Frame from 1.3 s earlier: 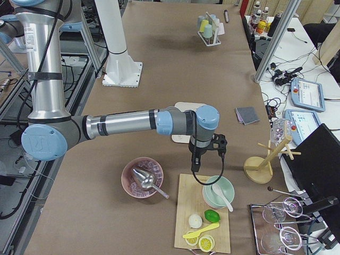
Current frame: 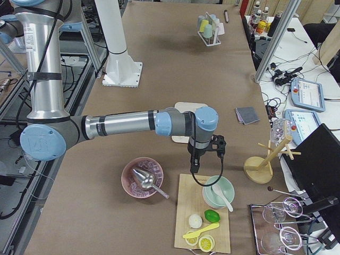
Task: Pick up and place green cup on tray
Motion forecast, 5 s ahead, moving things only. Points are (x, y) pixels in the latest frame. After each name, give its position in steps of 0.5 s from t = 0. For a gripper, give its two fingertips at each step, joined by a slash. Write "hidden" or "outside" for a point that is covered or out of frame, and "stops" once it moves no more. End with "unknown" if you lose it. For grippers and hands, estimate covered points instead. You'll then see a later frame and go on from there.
cream rectangular tray: (191, 123) (191, 123) (191, 123) (191, 123) (191, 123) (191, 123) (191, 123) (191, 123) (191, 123) (192, 123) (194, 113)
robot's left gripper: outside outside outside outside outside/(200, 2) (206, 3)/(197, 11) (207, 6)/(198, 14) (209, 13)/(200, 15) (207, 23)/(199, 21) (208, 26)/(201, 23) (209, 29)/(202, 25)
robot's right gripper: (193, 153)/(193, 171) (194, 152)/(194, 169) (193, 149)/(192, 166) (195, 140)/(194, 155) (197, 134)/(195, 148) (196, 135)/(194, 147) (193, 135)/(191, 148) (193, 139)/(191, 151) (192, 139)/(190, 151) (190, 143)/(190, 147) (190, 140)/(190, 141)

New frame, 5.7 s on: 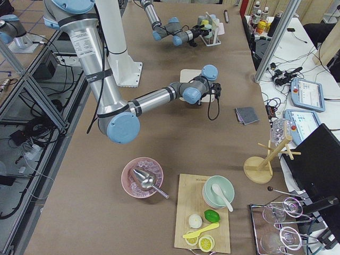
green cup: (208, 31) (208, 31) (208, 31) (208, 30) (208, 30) (208, 30) (208, 29) (208, 28) (209, 26) (210, 22) (210, 19)
cream rectangular tray: (197, 85) (194, 78) (192, 72) stops
robot's left gripper: (210, 30)/(203, 26) (210, 31)/(203, 27) (209, 32)/(203, 28) (210, 32)/(203, 28) (210, 33)/(204, 28) (210, 33)/(204, 29) (210, 33)/(204, 29) (210, 32)/(206, 29) (211, 30)/(206, 27) (211, 27)/(207, 24) (212, 23)/(207, 20)
robot's right gripper: (196, 104)/(196, 104) (193, 90)/(193, 91) (193, 86)/(193, 87) (191, 87)/(191, 88) (193, 86)/(193, 91) (201, 92)/(201, 104) (202, 119)/(204, 133) (195, 143)/(197, 160) (190, 151)/(191, 170) stops

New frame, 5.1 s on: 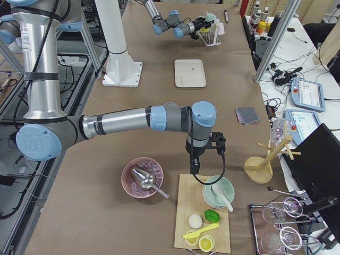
green cup: (210, 18) (211, 19) (212, 20) (210, 27) (207, 33) (201, 39) (194, 45) (192, 49) (193, 53) (192, 57) (190, 63)
robot's left gripper: (212, 21)/(207, 18) (213, 21)/(209, 17) (215, 24)/(211, 22) (215, 26)/(211, 26) (211, 33)/(206, 37) (204, 38)/(198, 44) (197, 46)/(189, 50) (195, 53)/(187, 55) (196, 58)/(188, 60) (195, 63)/(188, 65) (193, 70)/(185, 71)
robot's right gripper: (191, 155)/(193, 173) (189, 160)/(191, 179) (188, 160)/(189, 179) (188, 159)/(189, 178) (187, 160)/(188, 178) (186, 161)/(187, 180) stops

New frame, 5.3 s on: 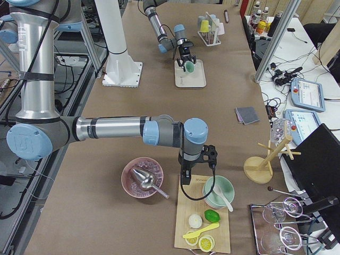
robot's left gripper: (192, 71)/(184, 72) (192, 69)/(184, 71) (191, 68)/(183, 70) (190, 69)/(182, 70) (189, 69)/(181, 70) (190, 69)/(182, 70) (190, 70)/(182, 71) (191, 68)/(181, 70) (192, 65)/(181, 67) (190, 60)/(179, 62) (198, 56)/(187, 58)

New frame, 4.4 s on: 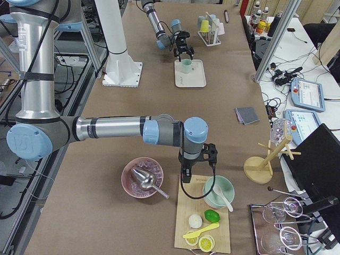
robot's left gripper: (190, 61)/(179, 62) (196, 56)/(185, 59) (208, 49)/(199, 54) (217, 34)/(210, 42) (221, 9)/(217, 18) (211, 1)/(210, 7) outside/(196, 1) outside outside outside outside

